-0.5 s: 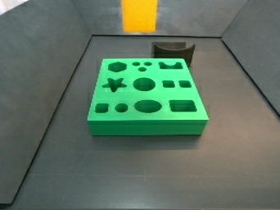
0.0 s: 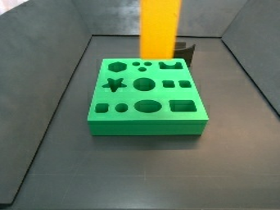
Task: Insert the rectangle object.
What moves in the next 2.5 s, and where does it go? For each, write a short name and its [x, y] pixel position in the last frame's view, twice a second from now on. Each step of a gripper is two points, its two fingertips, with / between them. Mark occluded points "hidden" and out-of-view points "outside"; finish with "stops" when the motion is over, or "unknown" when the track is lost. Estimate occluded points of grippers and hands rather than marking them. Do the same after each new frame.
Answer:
orange rectangular block: [160, 16] [179, 35] [186, 51] [197, 67] [193, 69] [194, 85]
gripper: outside [195, 16]/[169, 17] [200, 37]/[176, 38] [212, 56]/[190, 57] [207, 58]/[185, 58] [207, 76]/[186, 77]

